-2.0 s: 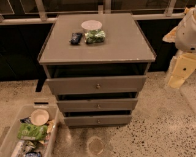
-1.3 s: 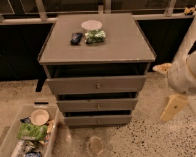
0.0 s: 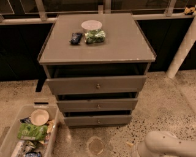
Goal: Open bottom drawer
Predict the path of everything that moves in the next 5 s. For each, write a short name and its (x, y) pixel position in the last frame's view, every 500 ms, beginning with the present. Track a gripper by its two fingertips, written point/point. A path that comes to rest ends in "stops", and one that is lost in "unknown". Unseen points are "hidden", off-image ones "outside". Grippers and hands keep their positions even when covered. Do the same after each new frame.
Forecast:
robot gripper: (126, 143)/(130, 156) (119, 136)/(123, 156) (119, 133)/(122, 156) (120, 131)/(123, 156) (117, 129)/(119, 156) (115, 126)/(118, 155) (115, 125)/(119, 155) (116, 121)/(115, 148) (118, 117)/(116, 143) (119, 113)/(119, 139) (119, 111)/(119, 137)

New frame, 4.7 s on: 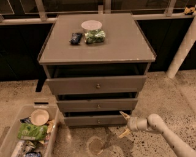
robot gripper: (120, 112)/(119, 137) (119, 111)/(119, 137) (116, 110)/(119, 136) (117, 110)/(119, 136) (114, 113)/(119, 138) (113, 116)/(118, 141) (112, 114)/(118, 139) (115, 115)/(119, 140) (117, 117)/(119, 141) (118, 115)/(119, 139) (120, 111)/(120, 133)

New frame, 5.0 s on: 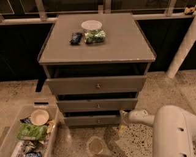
robot gripper: (120, 111)/(120, 133) (120, 111)/(119, 132) (120, 111)/(119, 131) (121, 111)/(118, 131) (121, 113)/(118, 134) (122, 113)/(117, 135) (122, 113)/(116, 133) (122, 113)/(116, 129) (122, 113)/(117, 126) (121, 113)/(117, 123) (121, 114)/(118, 123)

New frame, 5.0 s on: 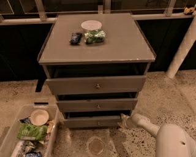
gray wooden drawer: (97, 120) (97, 121) (97, 121) (97, 122) (97, 122) (97, 123) (97, 124) (97, 124) (97, 125) stops
robot gripper: (121, 114)/(118, 123) (120, 116)/(117, 123) (119, 117)/(117, 124) (119, 117)/(117, 126) (119, 118)/(117, 126) (120, 119)/(118, 127) (120, 121)/(118, 129) (120, 122)/(118, 130) (121, 123)/(119, 131) (121, 124)/(119, 132) (122, 125)/(119, 134)

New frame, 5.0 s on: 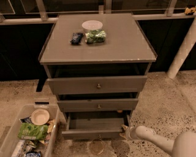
gray wooden drawer: (97, 126) (97, 126) (97, 127) (97, 127) (97, 128) (97, 128) (97, 128) (97, 130) (97, 130) stops
orange fruit: (120, 110) (120, 110) (120, 111) (120, 112) (120, 113) (120, 114) (119, 114) (120, 115) (121, 115) (120, 116) (120, 117)
robot gripper: (122, 125)/(119, 134) (122, 126)/(119, 135) (122, 127)/(119, 136) (122, 128)/(119, 137) (122, 129)/(119, 138) (122, 129)/(119, 138) (122, 130)/(119, 139) (123, 132)/(119, 141) (123, 133)/(120, 142) (123, 133)/(120, 143) (123, 135)/(120, 144)

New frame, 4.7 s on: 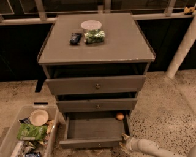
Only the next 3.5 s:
orange fruit: (120, 116) (121, 117) (121, 118) (121, 119) (121, 120) stops
robot gripper: (122, 134)/(119, 143) (123, 135)/(120, 145) (123, 137)/(120, 146) (123, 137)/(121, 147) (123, 138)/(121, 148) (123, 139)/(121, 149) (123, 139)/(121, 149) (123, 139)/(119, 155)

